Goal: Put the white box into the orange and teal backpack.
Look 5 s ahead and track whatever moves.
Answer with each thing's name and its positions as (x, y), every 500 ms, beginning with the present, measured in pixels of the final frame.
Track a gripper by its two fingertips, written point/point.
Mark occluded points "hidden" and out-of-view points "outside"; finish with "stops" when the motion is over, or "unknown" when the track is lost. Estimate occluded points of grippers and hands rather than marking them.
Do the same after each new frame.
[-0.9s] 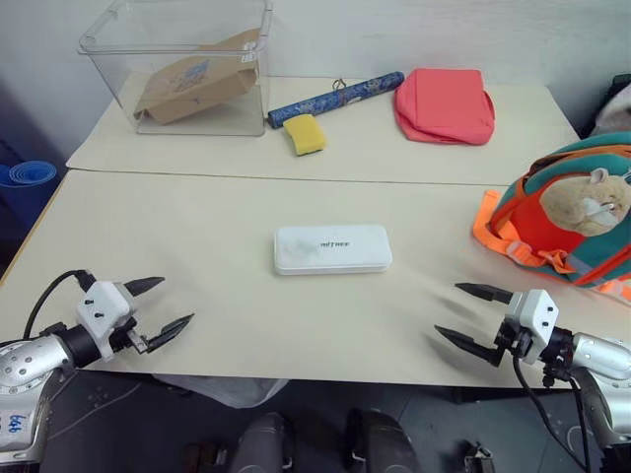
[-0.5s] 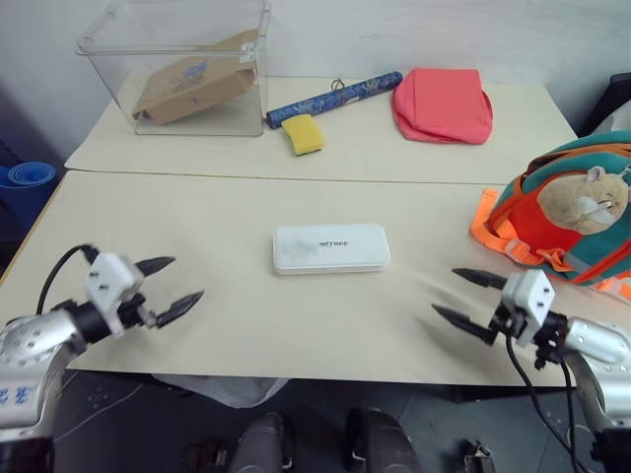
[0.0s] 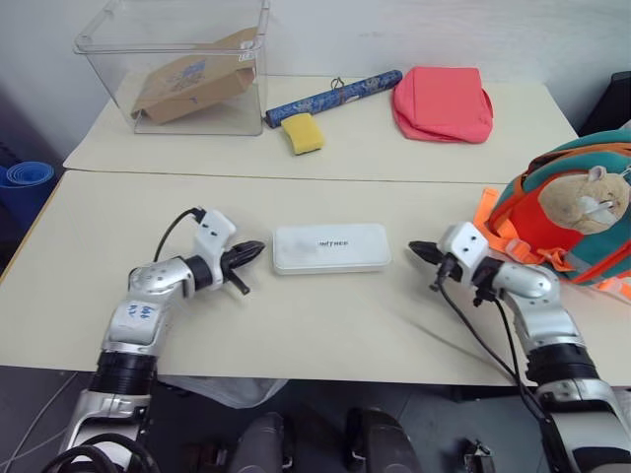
white box: (332, 248) (336, 274) (337, 294) (336, 297) (328, 293) (330, 285) (339, 288) (347, 299) (311, 279) (255, 253) (277, 223)
orange and teal backpack: (574, 214) (574, 214) (574, 214) (574, 214) (574, 214) (574, 214) (574, 214) (574, 214) (548, 212) (487, 242) (449, 267)
tan plush keychain: (586, 203) (586, 203) (586, 203) (586, 203) (586, 203) (586, 203) (586, 203) (586, 203) (504, 186) (408, 225) (395, 276)
left gripper: (264, 243)/(265, 246) (272, 264)/(272, 267) (263, 285)/(263, 288) (261, 290)/(265, 289) (287, 287)/(292, 278) (308, 286)/(312, 277) (313, 286)/(316, 291) (316, 295)/(319, 307) (286, 275)/(289, 287) (237, 250)/(240, 261) (249, 224)/(252, 236)
right gripper: (408, 242)/(408, 245) (403, 270)/(403, 272) (414, 291)/(414, 294) (410, 297)/(410, 300) (392, 293)/(392, 296) (392, 292)/(392, 295) (531, 308)/(501, 323) (612, 264)/(571, 280) (512, 227)/(480, 244) (427, 271)/(410, 293) (435, 315)/(426, 338)

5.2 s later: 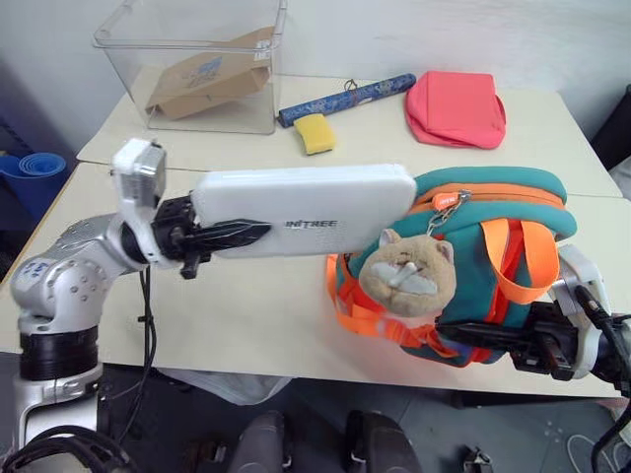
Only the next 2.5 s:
orange and teal backpack: (452, 263) (457, 258) (452, 249) (453, 240) (447, 235) (441, 243)
tan plush keychain: (407, 275) (398, 265) (387, 258) (379, 236) (378, 217) (302, 224)
left gripper: (269, 214)/(273, 227) (410, 203)/(413, 216) (399, 196)/(400, 226) (347, 211)/(342, 256) (365, 205)/(370, 234) (293, 217)/(295, 232)
right gripper: (443, 306)/(435, 328) (433, 305)/(423, 325) (427, 290)/(414, 310) (411, 274)/(397, 292) (409, 270)/(395, 288) (424, 280)/(410, 296)

